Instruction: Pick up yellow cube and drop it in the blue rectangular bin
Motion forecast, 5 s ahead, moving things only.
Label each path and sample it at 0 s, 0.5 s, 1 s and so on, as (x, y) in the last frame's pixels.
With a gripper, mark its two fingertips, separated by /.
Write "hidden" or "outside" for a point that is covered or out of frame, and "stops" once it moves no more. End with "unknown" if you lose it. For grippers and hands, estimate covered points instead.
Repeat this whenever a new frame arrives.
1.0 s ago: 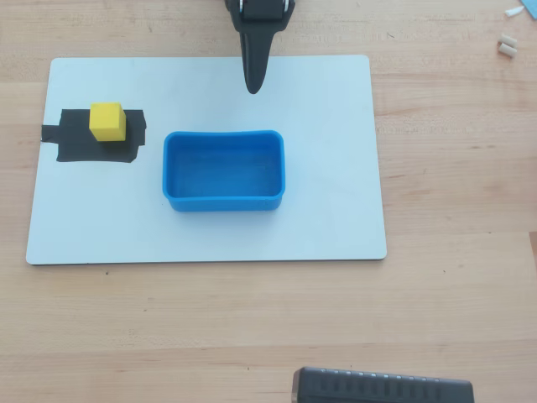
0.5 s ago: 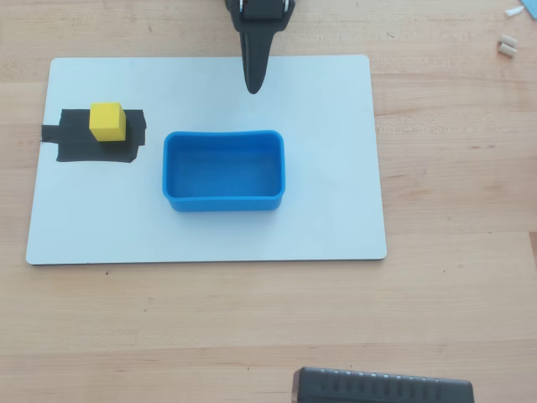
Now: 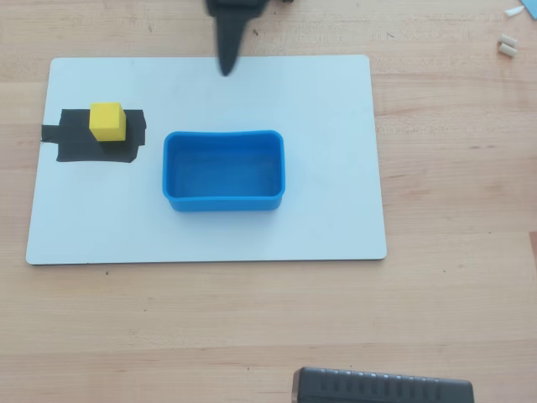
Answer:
yellow cube: (107, 122) (107, 122) (107, 122) (107, 122) (115, 118) (132, 109) (191, 113) (216, 138) (217, 152) (214, 164) (213, 168)
gripper: (225, 74)/(225, 74) (143, 79)/(143, 79) (117, 95)/(117, 95) (108, 91)/(105, 131) (104, 103)/(100, 142) (122, 98)/(120, 123) (184, 100)/(182, 127) (214, 132)/(212, 154) (231, 117)/(231, 145) (256, 89)/(256, 89) (260, 96)/(260, 96)

